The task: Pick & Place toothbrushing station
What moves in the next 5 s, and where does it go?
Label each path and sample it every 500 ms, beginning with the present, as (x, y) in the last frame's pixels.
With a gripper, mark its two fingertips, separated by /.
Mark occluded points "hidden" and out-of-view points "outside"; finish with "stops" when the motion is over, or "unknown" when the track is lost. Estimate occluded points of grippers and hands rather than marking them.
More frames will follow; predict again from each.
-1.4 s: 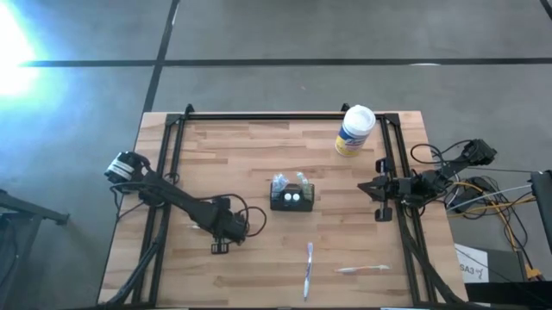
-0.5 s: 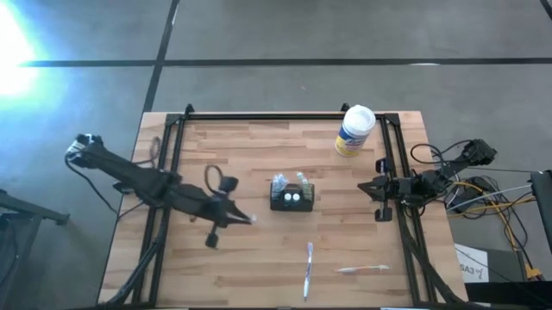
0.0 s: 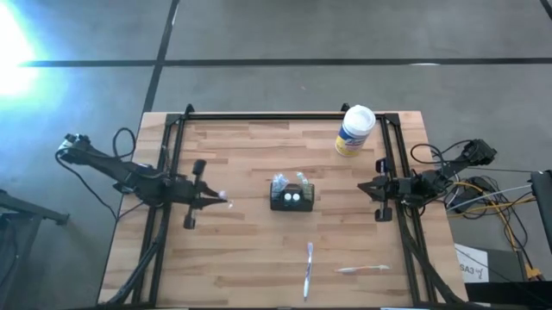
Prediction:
wrapped pink and white toothbrush: (227, 199) (221, 200) (215, 200) (211, 201) (211, 201) (212, 201) (212, 201) (212, 201) (206, 197) (210, 190) (231, 187)
robot's left gripper: (227, 197)/(227, 198) (208, 187)/(208, 188) (209, 193)/(209, 193) (210, 203)/(209, 203) (210, 203)/(210, 203) (211, 203)/(211, 204) (211, 203)/(211, 204) (211, 203)/(211, 204) (207, 200)/(207, 201) (207, 191)/(207, 192) (234, 189)/(234, 190)

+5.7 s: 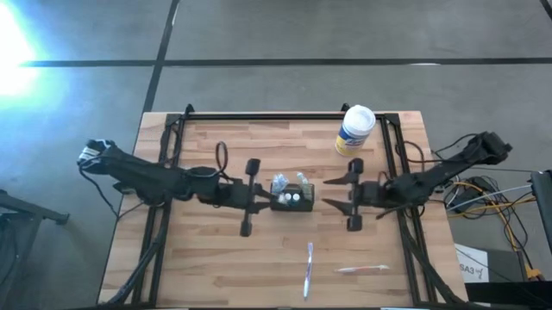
wrapped pink and white toothbrush: (278, 199) (294, 201) (295, 199) (297, 200) (299, 205) (304, 205) (312, 198) (315, 194) (317, 190) (317, 187) (309, 190)
robot's left gripper: (284, 199)/(284, 199) (297, 202)/(297, 203) (298, 199)/(298, 200) (298, 196)/(298, 197) (298, 199)/(298, 200) (294, 203)/(291, 215) (256, 198)/(254, 206) (229, 197)/(229, 198) (225, 189)/(225, 190) stops
robot's right gripper: (323, 198)/(324, 182) (301, 209)/(300, 190) (296, 209)/(294, 192) (292, 206)/(291, 194) (289, 205)/(289, 204) (294, 211)/(294, 210) (303, 199)/(303, 198) (311, 195)/(311, 194) (314, 189)/(314, 189) (308, 188)/(308, 187) (301, 188)/(301, 187)

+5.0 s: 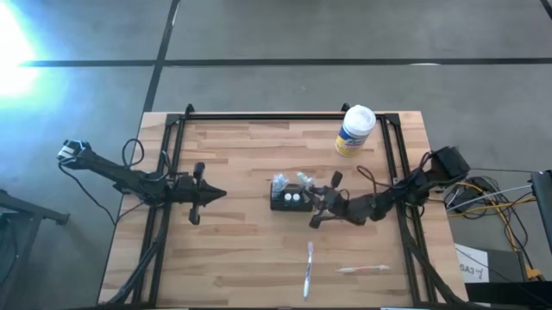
robot's left gripper: (226, 192)/(226, 193) (226, 193)/(226, 193) (226, 193)/(226, 193) (226, 193)/(226, 193) (226, 193)/(226, 194) (227, 196)/(227, 196) (229, 194)/(229, 195) (230, 186)/(230, 187) (256, 198)/(256, 198) (300, 238)/(300, 242) (308, 276)/(311, 287)
robot's right gripper: (301, 188)/(301, 187) (301, 190)/(301, 189) (300, 192)/(300, 191) (298, 197)/(300, 193) (298, 198)/(303, 189) (328, 199)/(330, 189) (350, 191)/(350, 191) (355, 195)/(355, 195) (354, 195)/(354, 195) (352, 197)/(352, 197) (349, 196)/(349, 196)

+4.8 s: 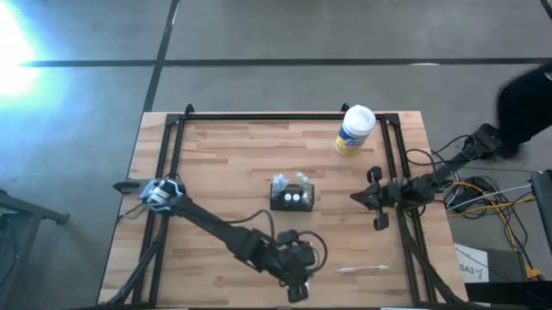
wrapped purple and white toothbrush: (308, 270) (308, 270) (308, 270) (308, 270) (307, 268) (302, 265) (280, 255) (248, 239) (231, 227) (234, 222) (246, 217)
robot's left gripper: (311, 263)/(313, 274) (308, 268)/(312, 278) (308, 259)/(313, 270) (309, 255)/(315, 267) (306, 254)/(312, 264) (309, 262)/(309, 262) (307, 269)/(307, 269) (242, 235)/(242, 235) (232, 223)/(232, 223) (235, 222)/(235, 222) (251, 214)/(251, 214)
robot's right gripper: (350, 197)/(350, 197) (348, 197)/(348, 197) (348, 197)/(348, 197) (348, 196)/(348, 196) (348, 196)/(348, 196) (347, 196)/(347, 196) (347, 197)/(347, 197) (346, 198)/(346, 198) (347, 197)/(347, 197) (348, 200)/(348, 200) (331, 207)/(331, 201)

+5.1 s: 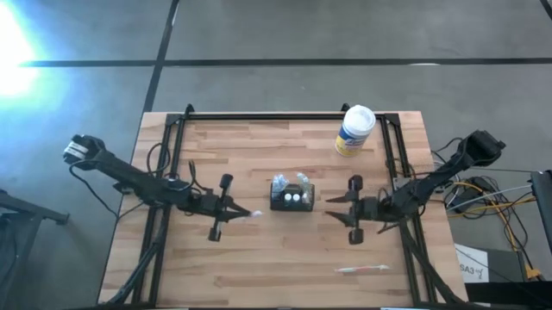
wrapped purple and white toothbrush: (249, 216) (264, 208) (274, 209) (284, 210) (291, 207) (298, 204) (309, 196) (308, 193) (306, 189) stops
robot's left gripper: (252, 213)/(252, 213) (264, 204)/(264, 204) (278, 205)/(278, 205) (282, 207)/(282, 207) (282, 206)/(282, 207) (264, 204)/(261, 212) (236, 204)/(236, 204) (221, 203)/(221, 204) stops
robot's right gripper: (326, 211)/(326, 201) (296, 217)/(295, 203) (282, 213)/(281, 199) (283, 213)/(282, 205) (282, 208)/(282, 208) (302, 199)/(302, 198) (309, 195)/(310, 195) (309, 189)/(309, 189) (305, 191)/(305, 190) (303, 194)/(303, 194) (304, 199)/(305, 195)

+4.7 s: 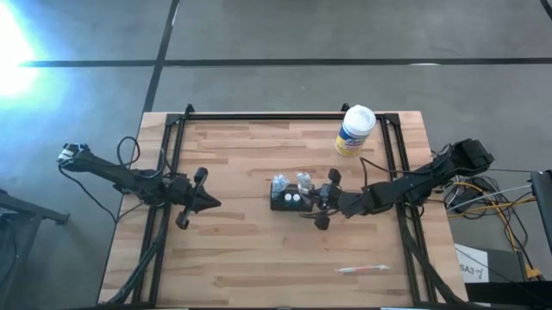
robot's left gripper: (220, 203)/(220, 203) (220, 202)/(220, 203) (220, 203)/(220, 203) (216, 189)/(216, 190) (214, 192)/(214, 192) (213, 197)/(213, 197) (211, 197)/(211, 197) (213, 199)/(213, 199) stops
robot's right gripper: (303, 194)/(303, 194) (305, 198)/(307, 191) (320, 203)/(320, 193) (345, 198)/(345, 198) (348, 203)/(348, 203) (348, 190)/(348, 190) (356, 194)/(356, 194) (354, 197)/(354, 197) (349, 187)/(349, 187) (347, 189)/(347, 189) (348, 231)/(348, 231)

